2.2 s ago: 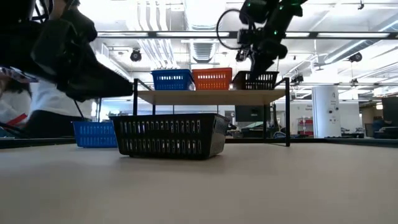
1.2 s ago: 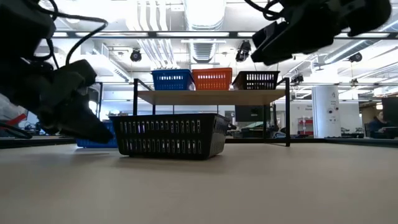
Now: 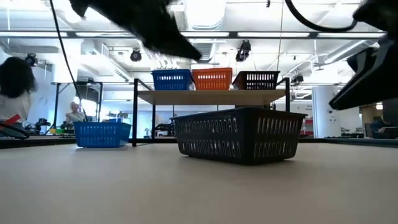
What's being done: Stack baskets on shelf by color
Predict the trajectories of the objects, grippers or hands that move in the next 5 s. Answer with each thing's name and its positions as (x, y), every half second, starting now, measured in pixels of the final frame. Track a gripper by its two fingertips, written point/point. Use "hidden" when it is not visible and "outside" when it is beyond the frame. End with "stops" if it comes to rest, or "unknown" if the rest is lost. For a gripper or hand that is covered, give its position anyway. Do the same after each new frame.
black plastic basket: hidden hidden hidden hidden hidden (93, 16) (188, 7) (255, 24) (253, 54) (250, 69) (251, 75)
robot's left gripper: (199, 58)/(200, 57) (148, 56)/(147, 51) outside outside outside outside outside (253, 3)/(253, 3) (251, 54)/(251, 54) (247, 63)/(247, 63) (239, 53)/(241, 53)
robot's right gripper: (330, 122)/(327, 122) (318, 134)/(317, 132) (311, 108)/(309, 107) (299, 160)/(297, 153) (299, 152)/(298, 146) (323, 141)/(319, 135) (344, 155)/(339, 154) (248, 209)/(254, 201) (200, 196)/(212, 186) (191, 193)/(203, 184) (191, 194)/(203, 184)

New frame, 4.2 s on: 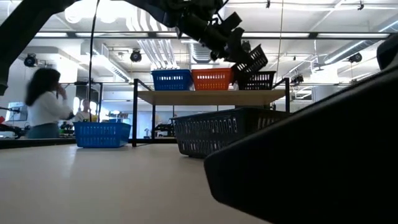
black plastic basket: (249, 64) (250, 72) (251, 76) (251, 78) stops
orange plastic basket: hidden hidden hidden hidden hidden hidden hidden hidden (221, 32) (213, 58) (213, 67)
robot's left gripper: (248, 62)/(248, 62) (246, 64)/(247, 64) (226, 36)/(227, 34) (157, 40)/(153, 35) (106, 10)/outside (113, 34)/(97, 16) (112, 42)/(97, 24) (125, 57)/(116, 44) (163, 86)/(164, 84) (165, 84)/(165, 83) (163, 79)/(161, 77)
robot's right gripper: (197, 197)/(209, 187) (191, 193)/(203, 184) (200, 187)/(211, 178) (322, 32)/(319, 37) outside outside outside (319, 19)/(319, 19) (205, 31)/(205, 31) (207, 58)/(207, 58) (211, 60)/(212, 61)

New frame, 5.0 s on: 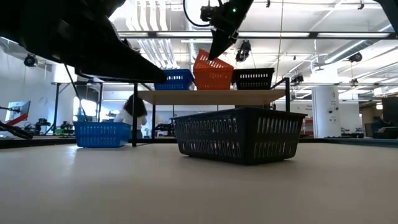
black plastic basket: (253, 82) (253, 82) (256, 82) (258, 82) (258, 82) (258, 82) (258, 82) (260, 82) stops
black plastic basket: (253, 78) (253, 78) (256, 78) (258, 78) (258, 78) (258, 78) (258, 78) (260, 78) stops
orange plastic basket: (213, 80) (213, 80) (218, 79) (219, 78) (219, 78) (219, 78) (220, 79) (221, 79) stops
orange plastic basket: (213, 67) (213, 67) (218, 67) (218, 65) (219, 65) (219, 65) (221, 63) (223, 64) (223, 74) stops
robot's left gripper: (163, 79)/(161, 77) (159, 77)/(156, 74) (159, 78)/(156, 74) (159, 78)/(156, 74) (159, 78)/(156, 74) (159, 78)/(156, 74) (159, 78)/(156, 74) (159, 78)/(156, 74) (159, 78)/(156, 74) (141, 75)/(134, 71) (90, 90)/(91, 86)
robot's right gripper: (211, 60)/(212, 61) (209, 65)/(210, 65) (215, 64)/(215, 64) (217, 66)/(217, 66) (216, 65)/(216, 66) (215, 63)/(216, 64) (217, 61)/(217, 61) (222, 63)/(222, 63) (224, 49)/(225, 51) (240, 51)/(236, 53) (292, 53)/(288, 55)

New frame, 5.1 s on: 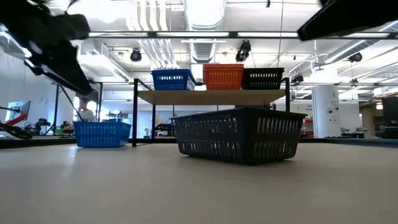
blue plastic basket: (102, 134) (97, 132) (92, 130) (95, 123) (130, 96) (165, 69) (175, 62) (170, 70) (172, 77) stops
robot's left gripper: (87, 90)/(90, 88) (96, 113)/(96, 114) (97, 131)/(95, 135) (68, 112)/(68, 112) outside (173, 42)/(173, 42) (171, 66)/(171, 66) (165, 67)/(165, 67) (166, 63)/(165, 64) (164, 67)/(162, 68) (160, 66)/(158, 67)
robot's right gripper: (297, 52)/(293, 53) (273, 76)/(273, 75) (268, 83)/(269, 82) (266, 81)/(267, 80) (254, 82)/(255, 81) (250, 78)/(251, 77) stops

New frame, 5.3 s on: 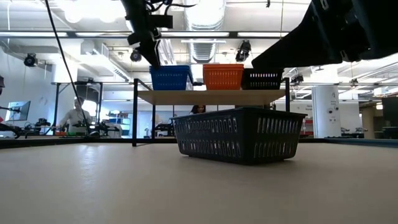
black plastic basket: (262, 82) (262, 82) (262, 82) (262, 82) (262, 82) (262, 82) (261, 82) (258, 82) (254, 82) stops
black plastic basket: (239, 135) (239, 135) (239, 135) (240, 130) (249, 105) (257, 80) (263, 61) (259, 67) (255, 73) (252, 76) (252, 77)
black plastic basket: (262, 78) (262, 78) (262, 78) (262, 78) (262, 78) (262, 78) (261, 78) (258, 78) (254, 78) stops
orange plastic basket: (223, 79) (223, 79) (223, 79) (223, 79) (223, 79) (223, 79) (222, 79) (217, 79) (213, 80) stops
orange plastic basket: (223, 76) (223, 76) (223, 76) (223, 76) (223, 76) (223, 76) (222, 76) (217, 76) (213, 76) stops
robot's left gripper: (157, 65)/(156, 67) (137, 45)/(136, 44) (116, 48)/(108, 38) (129, 53)/(119, 43) (132, 59)/(123, 51) stops
robot's right gripper: (250, 78)/(251, 77) (272, 12)/(270, 13) (276, 85)/(258, 83) (269, 129)/(263, 127) (257, 74)/(257, 74) (261, 6)/(261, 6) (262, 58)/(262, 58) (256, 67)/(256, 67) (246, 63)/(245, 61) (262, 66)/(261, 66) (262, 72)/(262, 72)

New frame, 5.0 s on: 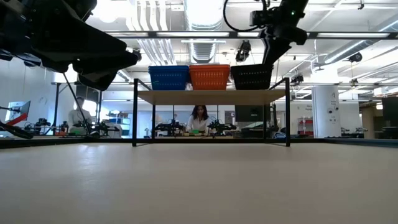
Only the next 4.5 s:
robot's left gripper: (133, 58)/(124, 49) (134, 58)/(124, 49) outside (98, 13)/(98, 13) (93, 39)/(93, 39) (98, 55)/(98, 55) (99, 56)/(99, 56) (100, 63)/(100, 63) (104, 78)/(104, 78) (104, 85)/(104, 85)
robot's right gripper: (262, 72)/(262, 72) (262, 72)/(261, 71) (267, 36)/(264, 40) (298, 47)/(298, 47) (321, 56)/(321, 56) (323, 54)/(323, 54) (319, 84)/(319, 84) (324, 82)/(324, 82) (324, 85)/(324, 85) (324, 85)/(324, 85)

